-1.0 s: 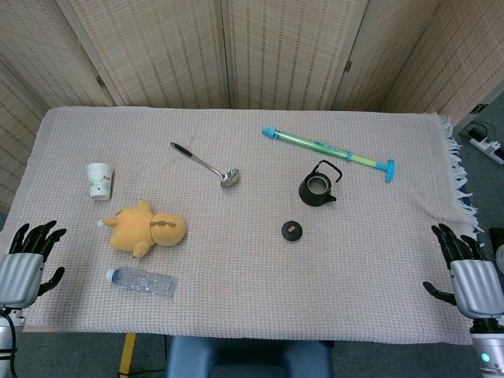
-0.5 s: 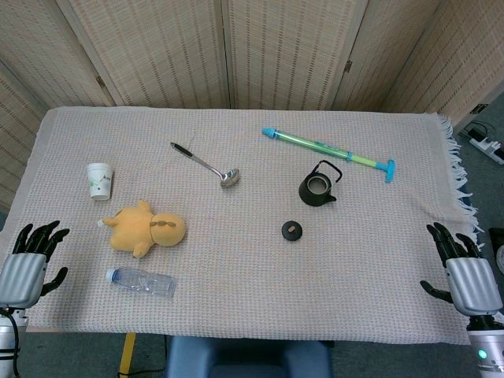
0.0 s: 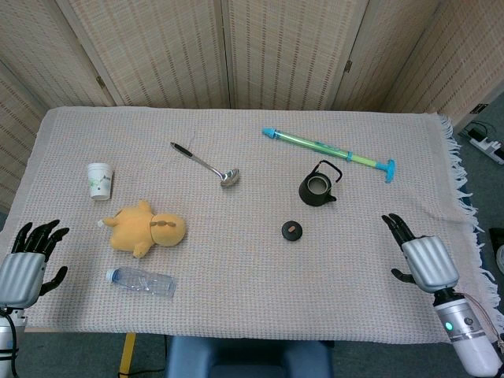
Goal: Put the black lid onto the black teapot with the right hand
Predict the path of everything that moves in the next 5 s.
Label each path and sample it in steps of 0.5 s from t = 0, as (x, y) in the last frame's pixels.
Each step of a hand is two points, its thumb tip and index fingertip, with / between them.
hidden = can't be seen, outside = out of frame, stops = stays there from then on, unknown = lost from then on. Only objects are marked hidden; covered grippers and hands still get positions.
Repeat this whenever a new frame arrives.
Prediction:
black round lid: (292, 231) (292, 231) (292, 231) (292, 231) (292, 231) (293, 232) (292, 230) (306, 205) (327, 184) (324, 183) (319, 183)
right robot hand: (393, 271)/(383, 217) (342, 254)/(323, 213) (312, 250)/(291, 213) (305, 250)/(284, 217) (300, 248)/(281, 218) (299, 246)/(281, 216) (297, 243)/(281, 215) (310, 219)/(297, 190) (329, 200)/(318, 169) (326, 198)/(317, 168) (323, 197)/(311, 164)

